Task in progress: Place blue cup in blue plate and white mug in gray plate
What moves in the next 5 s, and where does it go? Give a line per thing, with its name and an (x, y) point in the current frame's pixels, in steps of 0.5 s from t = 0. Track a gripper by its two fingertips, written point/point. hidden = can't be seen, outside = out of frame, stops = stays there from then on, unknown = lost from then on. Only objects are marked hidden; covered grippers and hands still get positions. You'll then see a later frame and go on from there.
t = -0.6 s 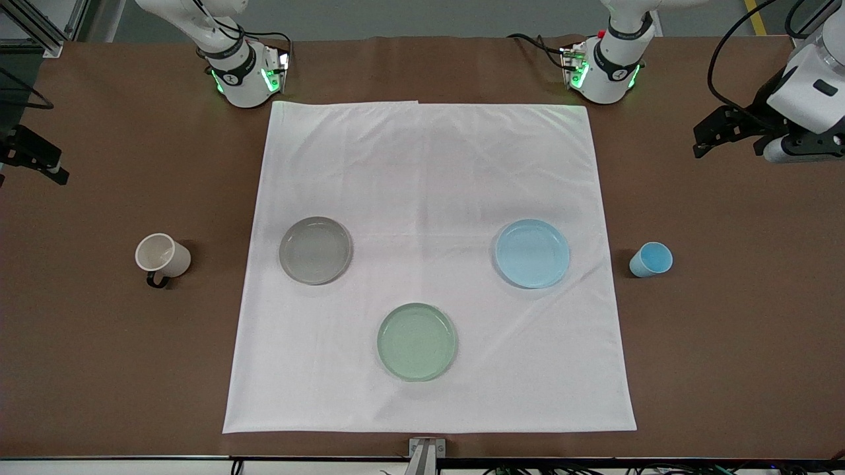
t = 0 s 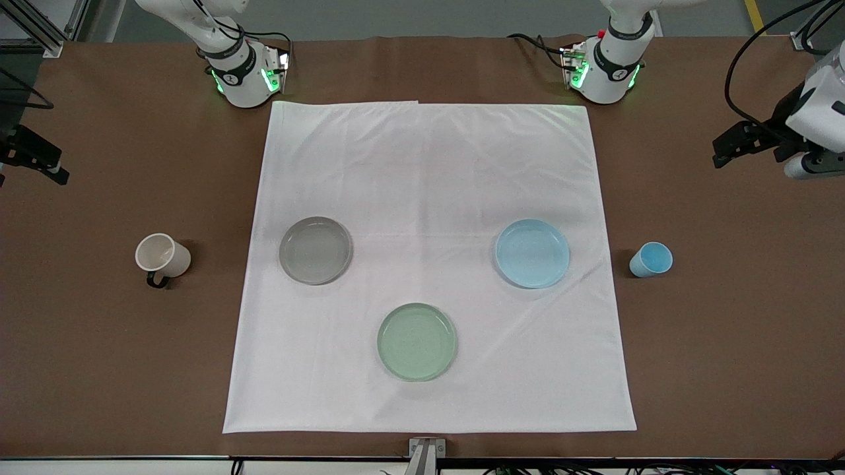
blue cup: (651, 260) (651, 260) (651, 260) (651, 260) (649, 262) (605, 250) (552, 243) (539, 245) stops
white mug with black handle: (162, 257) (162, 257) (162, 257) (162, 257) (162, 257) (162, 257) (162, 257) (162, 256) (183, 249) (258, 238) (298, 240)
robot's left gripper: (717, 164)/(772, 159) (698, 217)/(744, 210) (669, 248)/(705, 242) (654, 262)/(678, 258) (661, 262)/(662, 262) (618, 250)/(620, 250) (561, 241)/(562, 240) (546, 243)/(551, 242) (554, 264)/(582, 252) (638, 257)/(682, 240) (699, 208)/(754, 200)
robot's right gripper: (5, 184)/(65, 181) (22, 196)/(79, 193) (73, 263)/(118, 264) (121, 280)/(158, 281) (131, 280)/(167, 281) (140, 284)/(167, 284) (146, 284)/(161, 284) (150, 283)/(157, 283) (169, 279)/(177, 279) (257, 268)/(265, 267) (296, 269)/(304, 268)

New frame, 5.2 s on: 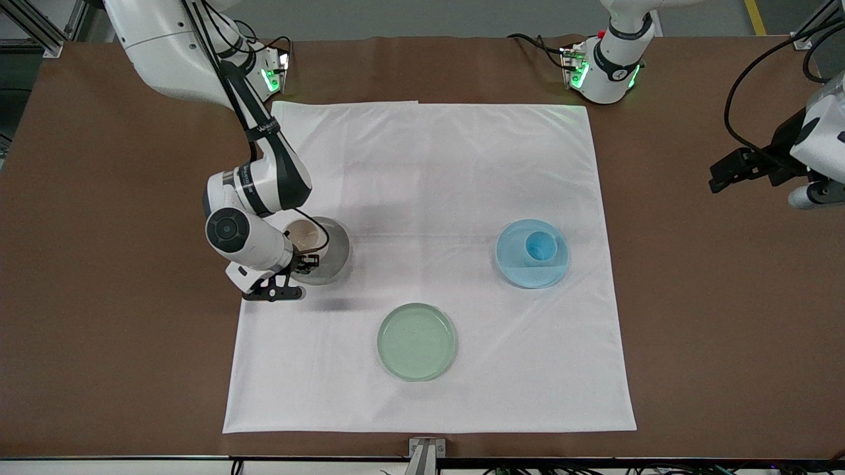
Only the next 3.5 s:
robot's left gripper: (714, 188)/(768, 181) (708, 163)/(761, 157) (708, 164)/(762, 159) (706, 169)/(760, 164) stops
robot's right gripper: (300, 269)/(307, 269) (301, 269)/(308, 269) (303, 270)/(311, 270) (276, 258)/(307, 258) (172, 218)/(213, 220) (96, 201)/(140, 201) (31, 195)/(84, 196) (16, 198)/(72, 199)

